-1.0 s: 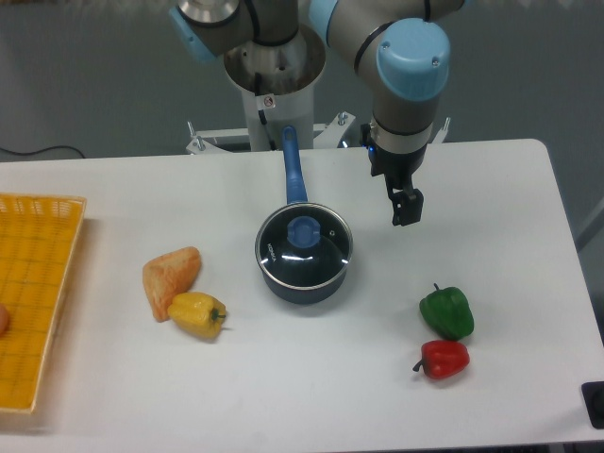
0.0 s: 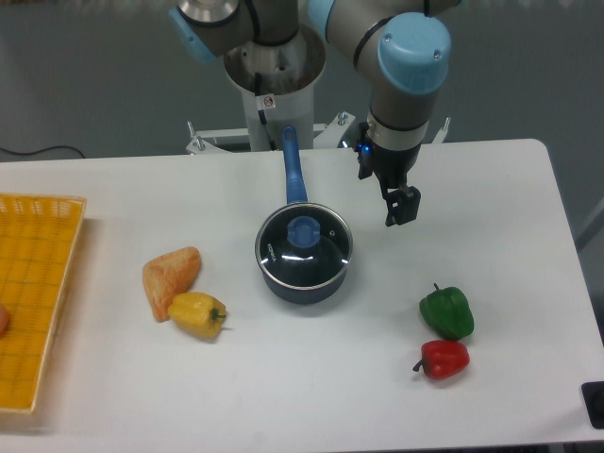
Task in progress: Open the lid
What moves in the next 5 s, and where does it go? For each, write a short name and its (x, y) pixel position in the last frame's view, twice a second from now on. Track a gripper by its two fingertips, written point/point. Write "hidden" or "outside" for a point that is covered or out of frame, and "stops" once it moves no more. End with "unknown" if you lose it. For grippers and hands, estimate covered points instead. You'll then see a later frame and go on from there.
gripper: (391, 222)/(365, 179) (384, 217)/(354, 176) (370, 214)/(327, 183) (345, 222)/(295, 201) (342, 220)/(291, 208) (342, 234)/(291, 223) (331, 241)/(281, 230) (335, 239)/(286, 228) stops

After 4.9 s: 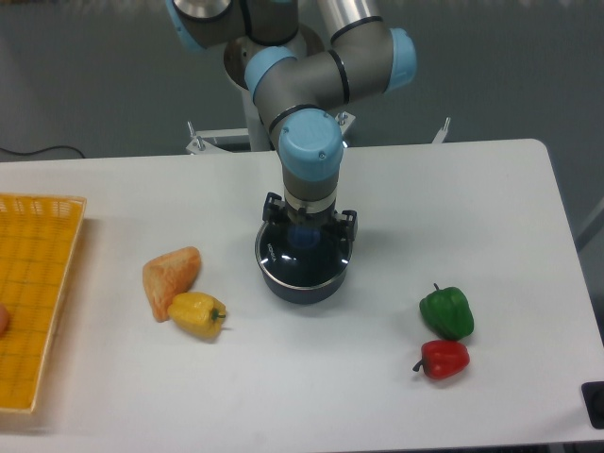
glass lid with blue knob: (304, 245) (304, 245) (304, 245) (304, 245) (305, 246) (305, 246) (306, 246) (306, 247) (307, 248) (312, 250) (326, 251)
gripper: (335, 241)/(286, 229) (333, 243)/(285, 232) (333, 243)/(285, 232) (329, 244)/(283, 232) (330, 243)/(283, 231) (327, 243)/(285, 232) (322, 243)/(290, 234) (321, 243)/(291, 235) (320, 243)/(293, 235) (325, 246)/(297, 236) (340, 248)/(314, 235)

